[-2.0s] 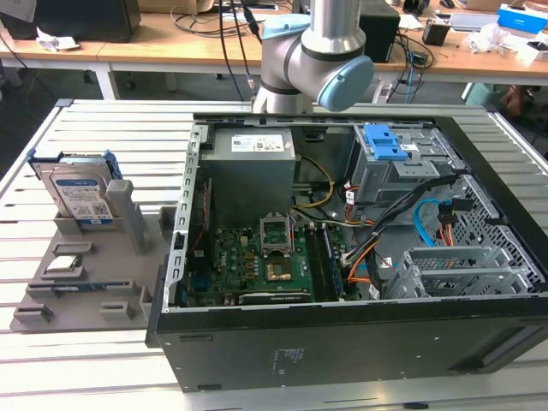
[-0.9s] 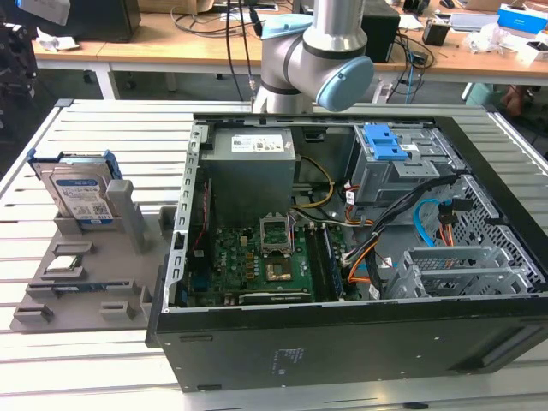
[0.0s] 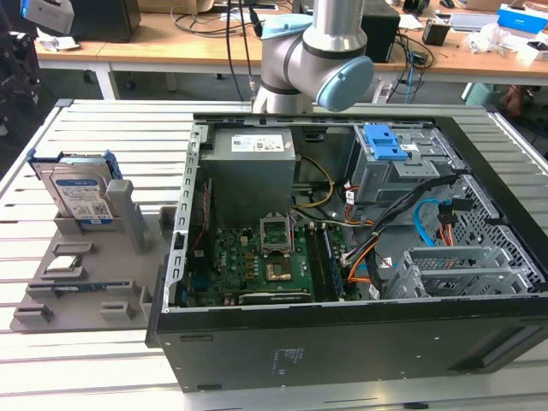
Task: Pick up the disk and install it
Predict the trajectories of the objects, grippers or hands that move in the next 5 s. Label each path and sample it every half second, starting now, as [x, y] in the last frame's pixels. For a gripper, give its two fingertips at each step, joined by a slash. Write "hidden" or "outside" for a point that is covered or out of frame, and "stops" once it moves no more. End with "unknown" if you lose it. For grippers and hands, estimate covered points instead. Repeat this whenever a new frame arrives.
black robot gripper: [15, 143]/[37, 119] [18, 147]/[39, 123] [20, 150]/[40, 126] [22, 154]/[42, 130] [26, 156]/[45, 132] [30, 157]/[48, 133] [34, 158]/[51, 134] [37, 160]/[54, 135] [39, 161]/[56, 136] [41, 163]/[57, 139] [44, 166]/[59, 142]

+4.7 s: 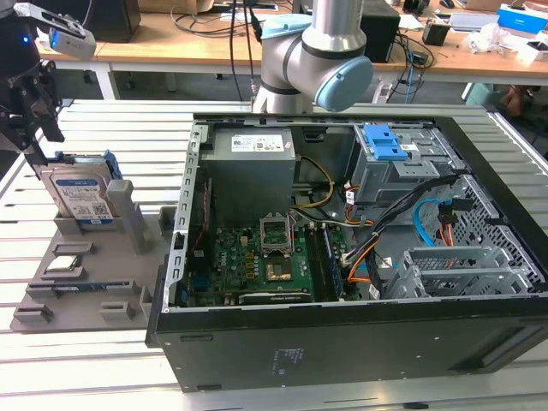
black robot gripper: [41, 164]/[57, 140] [45, 168]/[60, 143] [49, 171]/[63, 147] [54, 176]/[66, 152] [60, 183]/[71, 158] [65, 188]/[74, 165] [67, 189]/[75, 170] stops

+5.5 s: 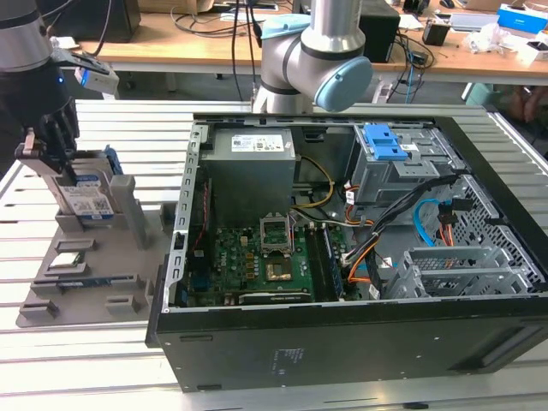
hard disk in blue caddy: [82, 187] [81, 184] [80, 180] [78, 175] [77, 171] [76, 167] [74, 163] [73, 158] [70, 150] [67, 143] [65, 136]
black robot gripper: [68, 186]/[73, 173] [65, 181]/[71, 168] [63, 176]/[69, 164] [61, 172]/[66, 159] [59, 168]/[64, 155] [57, 163]/[62, 150] [54, 158]/[60, 145] [52, 153]/[58, 140] [48, 145]/[55, 132] [44, 137]/[51, 124] [40, 129]/[47, 116]

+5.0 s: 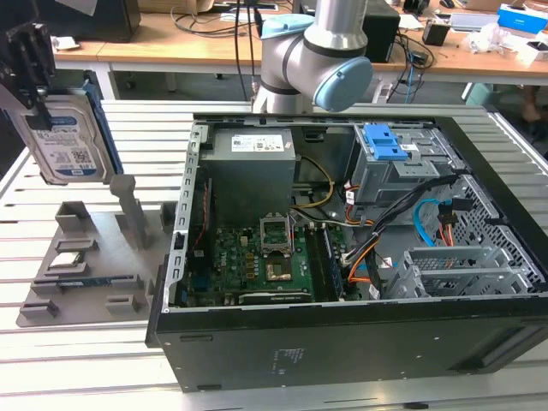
hard disk in blue caddy: [65, 136] [63, 129] [60, 122] [58, 115] [55, 107] [52, 98] [49, 90] [46, 80] [43, 71] [37, 54] [31, 40]
black robot gripper: [40, 129]/[47, 116] [37, 122]/[44, 109] [33, 114]/[40, 102] [29, 106]/[37, 94] [26, 98]/[33, 86] [21, 88]/[30, 76] [17, 78]/[25, 66] [12, 67]/[21, 56] [7, 57]/[16, 45] [0, 37]/[8, 27] outside

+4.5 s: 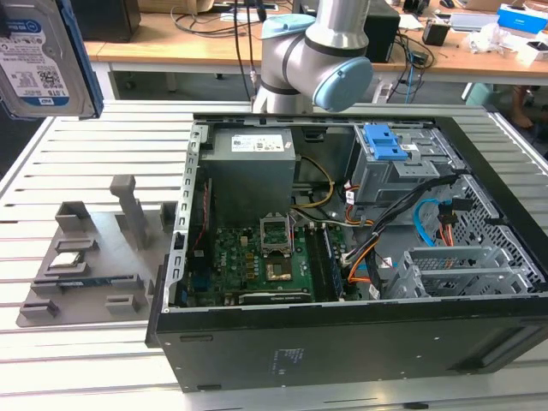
hard disk in blue caddy: [37, 54] [31, 40] [29, 34] [28, 33] [38, 33] [51, 33] [63, 33] [78, 33] [95, 33] [109, 33] [128, 33]
black robot gripper: [0, 37]/[8, 27] outside outside outside [2, 9]/[8, 1] [12, 10]/[20, 1] [25, 11]/[33, 1] [44, 11]/[51, 2] [63, 12]/[70, 2] [79, 13]/[85, 2] [101, 13]/[107, 3]

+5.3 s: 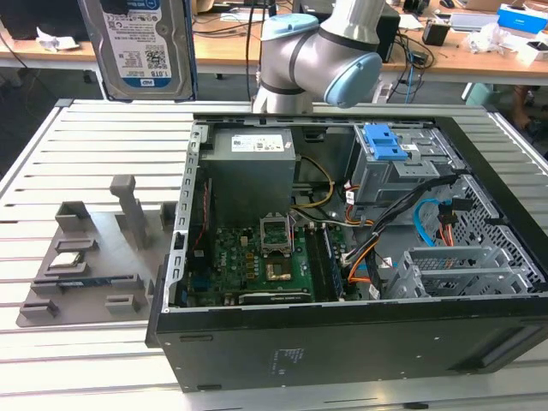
hard disk in blue caddy: [141, 33] [155, 33] [170, 34] [185, 34] [203, 34] [221, 34] [237, 34] [258, 35] [274, 35] [288, 35] [299, 36]
black robot gripper: [116, 14]/[121, 3] [132, 14]/[137, 4] [149, 15]/[153, 5] [165, 15]/[169, 5] [185, 16]/[188, 5] [205, 16]/[207, 6] [222, 17]/[223, 7] [242, 17]/[243, 7] [259, 18]/[260, 8] [275, 19]/[274, 9] [287, 20]/[286, 9]

